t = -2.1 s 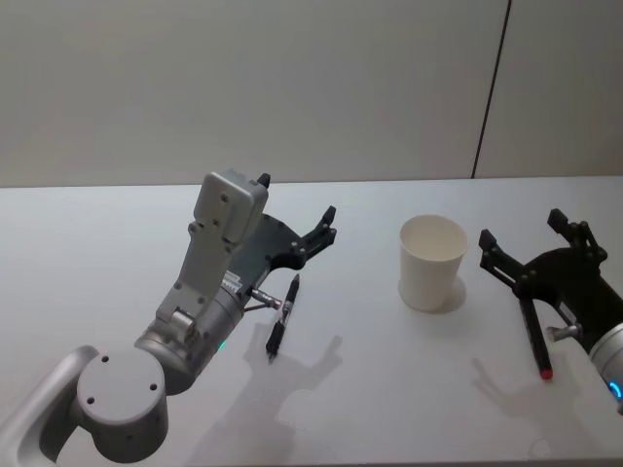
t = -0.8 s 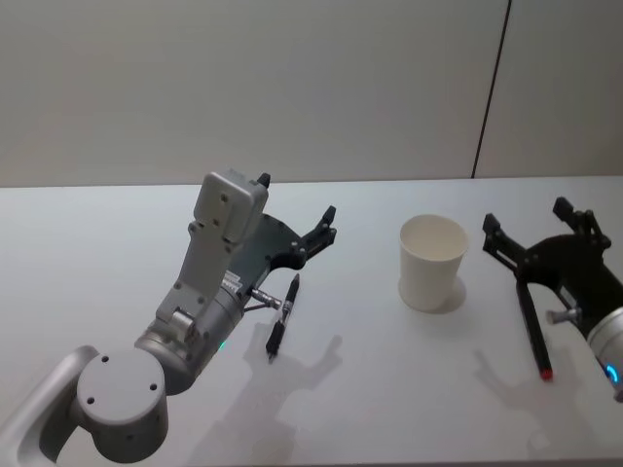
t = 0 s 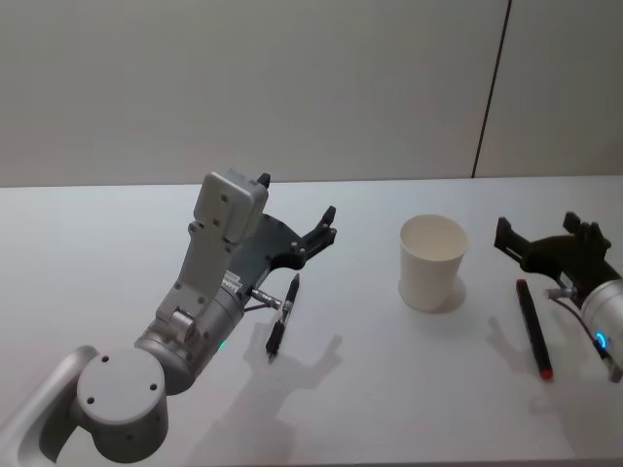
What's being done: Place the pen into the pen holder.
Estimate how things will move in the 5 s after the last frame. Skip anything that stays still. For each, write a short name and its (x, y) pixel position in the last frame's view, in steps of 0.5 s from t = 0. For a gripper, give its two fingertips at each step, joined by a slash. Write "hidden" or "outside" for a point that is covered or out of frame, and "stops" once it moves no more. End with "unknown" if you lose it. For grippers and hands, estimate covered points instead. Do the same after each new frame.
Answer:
black marker with red ends: (534, 329) (534, 329) (534, 329) (534, 329) (534, 329) (534, 329) (533, 328) (538, 321) (537, 283) (524, 236) (506, 187)
robot's right gripper: (502, 225)/(566, 218) (517, 265)/(579, 263) (528, 292)/(589, 294) (515, 299)/(574, 301) (504, 300)/(561, 302) (504, 301)/(541, 302) (518, 305)/(529, 305) (526, 299)/(537, 299) (525, 259)/(536, 259) (516, 210)/(528, 209) (497, 161)/(509, 159)

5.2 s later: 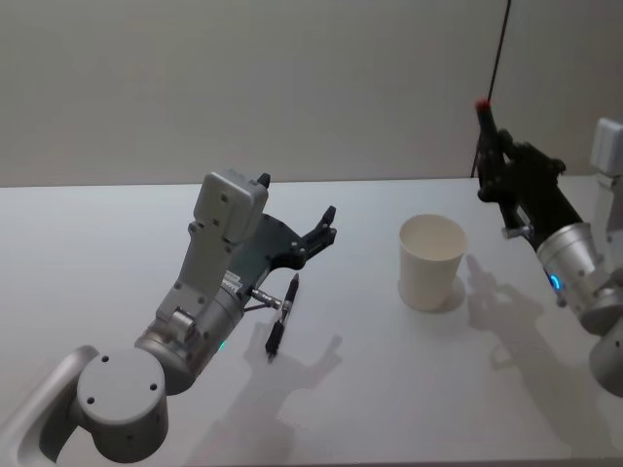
black marker with red ends: (498, 167) (463, 143) (440, 155) (428, 177) (426, 207) (424, 237) (422, 255) stops
robot's right gripper: (484, 141)/(496, 138) (445, 113)/(457, 108) (420, 128)/(431, 122) (405, 146)/(415, 140) (389, 154)/(413, 142) (375, 156)/(423, 131) (379, 131)/(433, 107) (407, 106)/(467, 90) (470, 117)/(534, 110) (516, 149)/(583, 144) (533, 167)/(603, 162)

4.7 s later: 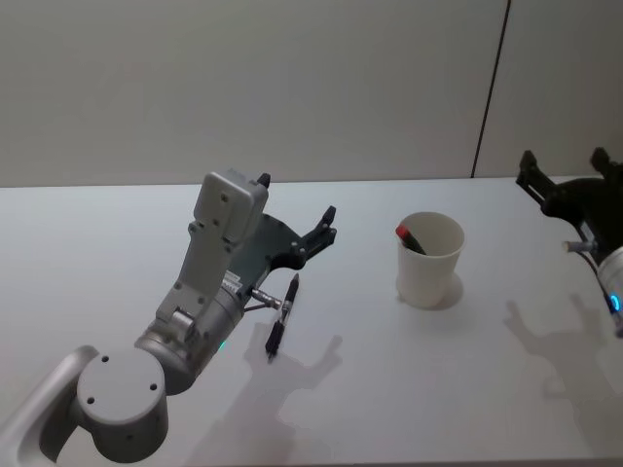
robot's left gripper: (264, 180)/(327, 212) (265, 182)/(327, 213) (271, 197)/(330, 227) (273, 225)/(328, 250) (262, 260)/(316, 279) (244, 295)/(299, 310) (238, 309)/(293, 326) (246, 309)/(298, 330) (247, 319)/(296, 340) (254, 327)/(285, 339) (256, 328)/(282, 337)
robot's right gripper: (526, 159)/(594, 155) (536, 170)/(606, 165) (539, 174)/(609, 169) stops

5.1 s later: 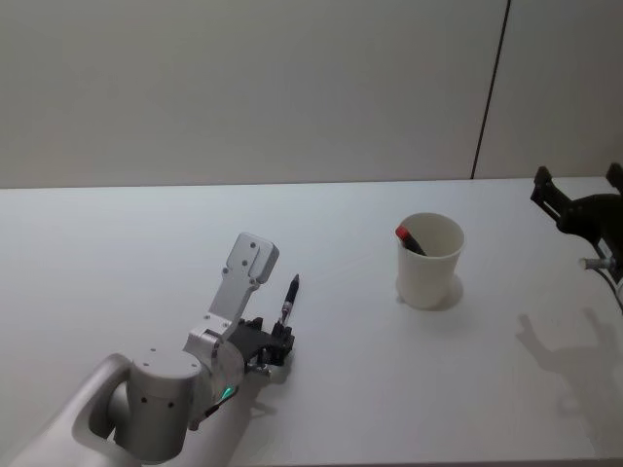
black ballpoint pen: (283, 317) (289, 315) (293, 304) (279, 268) (267, 214) (284, 169) (327, 154) (370, 138) (409, 127) (432, 135) (442, 137)
robot's left gripper: (257, 327)/(282, 337) (272, 326)/(282, 330) (278, 318)/(287, 323) (259, 282)/(269, 287) (244, 231)/(255, 237) (258, 188)/(269, 193) (290, 161)/(302, 167) (332, 151)/(343, 160) (377, 157)/(386, 168) (395, 162)/(404, 174) (401, 163)/(409, 175)
robot's right gripper: (540, 175)/(611, 170) (540, 175)/(611, 170) (540, 175)/(611, 170) (540, 175)/(611, 170) (540, 175)/(611, 170) (540, 175)/(611, 170) (540, 175)/(611, 170) (540, 175)/(611, 170) (538, 175)/(608, 169) (515, 170)/(582, 159) (493, 168)/(555, 147)

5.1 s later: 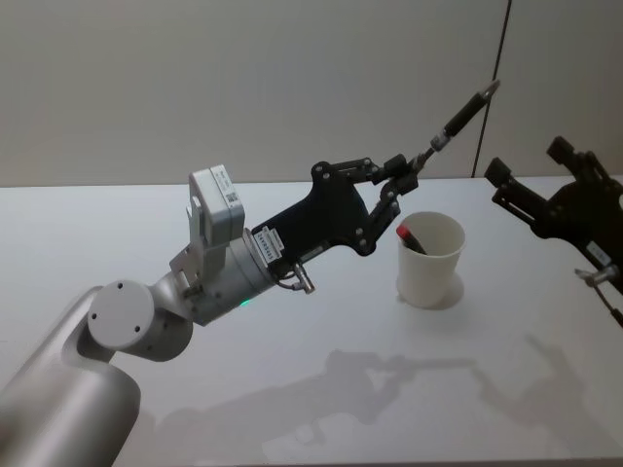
black ballpoint pen: (443, 137) (443, 138) (444, 139) (444, 139) (444, 139) (444, 139) (445, 137) (449, 134) (462, 134) (481, 142) (499, 150)
robot's left gripper: (401, 163)/(409, 175) (403, 164)/(411, 176) (403, 164)/(411, 176) (403, 164)/(411, 176) (403, 164)/(411, 176) (403, 164)/(411, 176) (401, 156)/(418, 182) (391, 140)/(429, 198) (388, 137)/(431, 203) stops
robot's right gripper: (491, 168)/(551, 146) (497, 165)/(547, 136) (486, 153)/(531, 127) (462, 136)/(505, 117) (446, 121)/(474, 111) (454, 111)/(463, 109) (459, 105)/(465, 104) (463, 100)/(469, 99) (478, 95)/(485, 93) (499, 100)/(508, 98) (502, 125)/(512, 123)

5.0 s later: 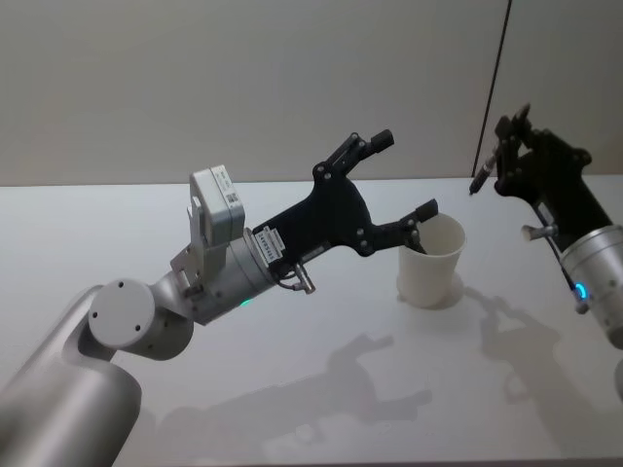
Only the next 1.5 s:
black ballpoint pen: (499, 150) (476, 176) (453, 202) (439, 218)
robot's right gripper: (502, 125)/(512, 123) (479, 154)/(488, 152) (452, 170)/(479, 165) (435, 178)/(487, 167)

